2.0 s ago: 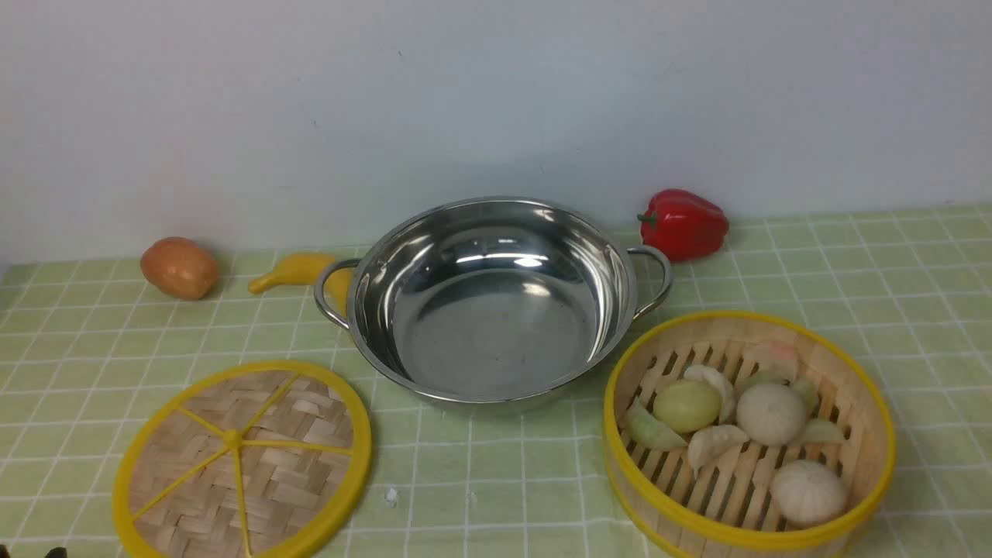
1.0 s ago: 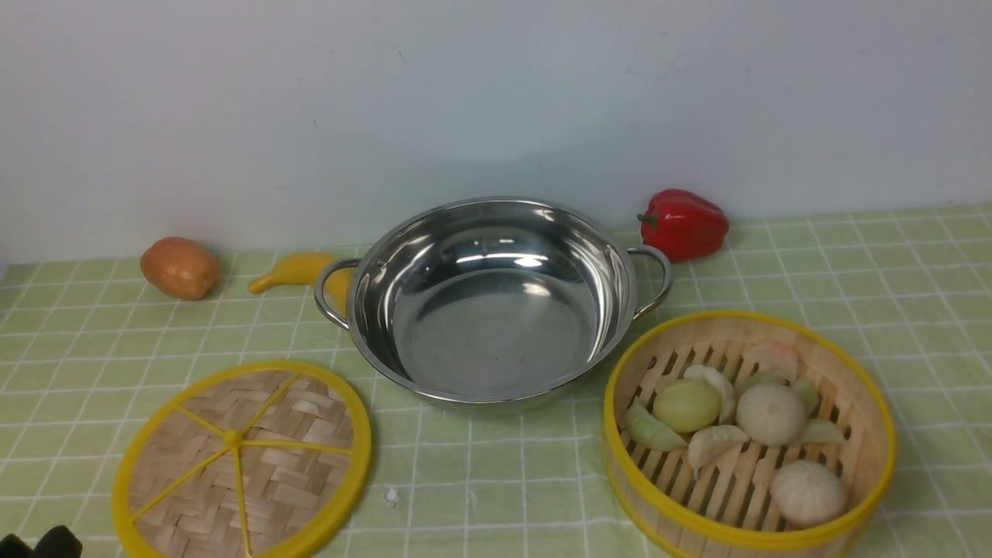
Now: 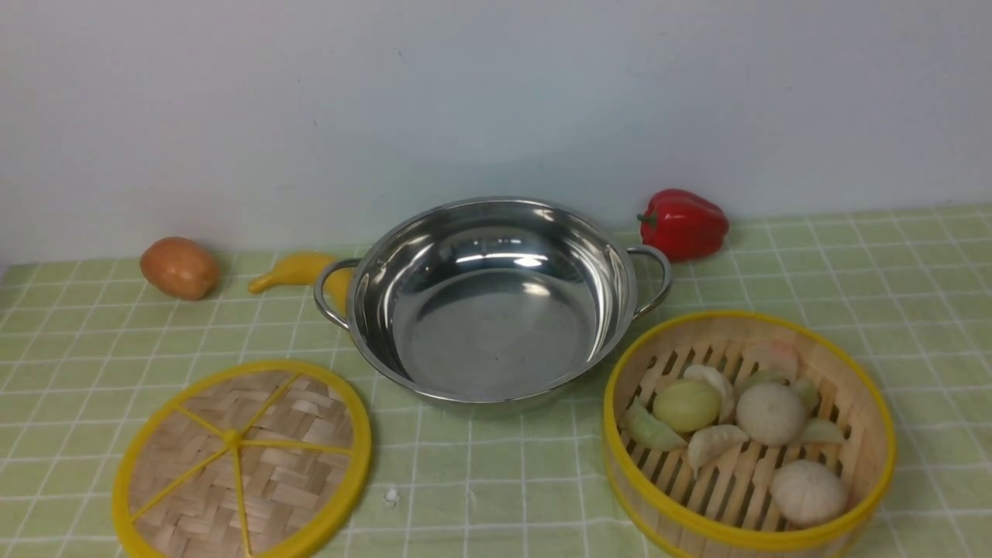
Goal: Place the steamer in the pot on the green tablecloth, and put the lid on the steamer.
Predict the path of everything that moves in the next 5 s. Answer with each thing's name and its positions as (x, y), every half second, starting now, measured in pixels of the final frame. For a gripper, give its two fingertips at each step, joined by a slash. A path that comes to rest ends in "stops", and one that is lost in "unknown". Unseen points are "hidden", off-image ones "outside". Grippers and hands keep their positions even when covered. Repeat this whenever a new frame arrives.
bamboo steamer with dumplings: (750, 439) (750, 439) (750, 439) (759, 442) (748, 375) (722, 260) (488, 214) (498, 296) stops
woven lid with yellow rim: (242, 463) (242, 463) (242, 463) (242, 463) (242, 463) (242, 463) (242, 463) (242, 463) (242, 463) (229, 460) (209, 454)
robot's left gripper: outside (113, 507)/(154, 503) (128, 514)/(167, 512) (128, 501)/(168, 499) (129, 501)/(168, 499) (129, 501)/(168, 499) (129, 501)/(168, 499) (129, 500)/(168, 498) (129, 467)/(168, 465) (163, 405)/(199, 402) (211, 430)/(242, 427)
robot's right gripper: outside (958, 314)/outside (883, 385)/(915, 384) (862, 417)/(890, 415) (916, 433)/(923, 432) (847, 232)/(853, 232) (594, 187)/(600, 187) (592, 272)/(596, 271) (569, 263)/(594, 261) (600, 74)/(647, 70) outside

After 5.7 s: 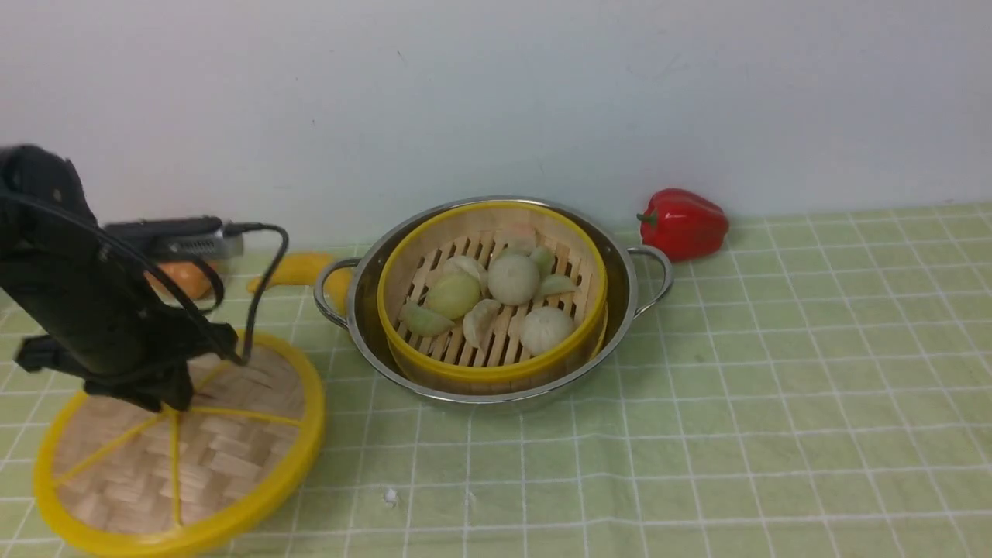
woven lid with yellow rim: (180, 445) (321, 366) (463, 287) (491, 275) stops
robot's left gripper: (171, 400)/(189, 400) (276, 185)/(294, 187) (487, 224)/(502, 227) (484, 238)/(498, 242) (480, 247)/(495, 250) (479, 249)/(499, 253) (451, 104)/(531, 114) outside outside (69, 556)/(69, 556) outside

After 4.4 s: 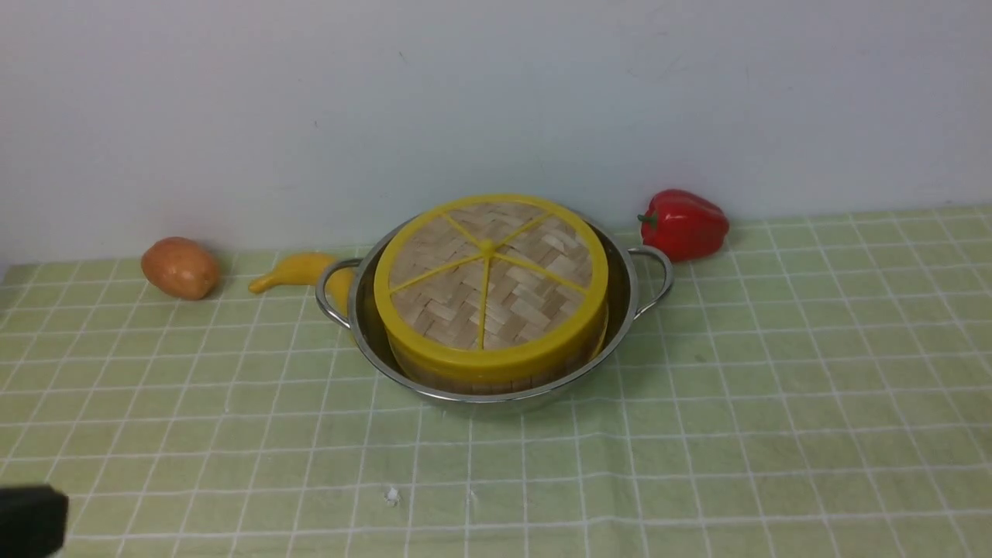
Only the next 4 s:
robot's left gripper: (32, 484)/(32, 484) outside outside outside (11, 556)/(26, 556) (6, 556)/(32, 556) stops

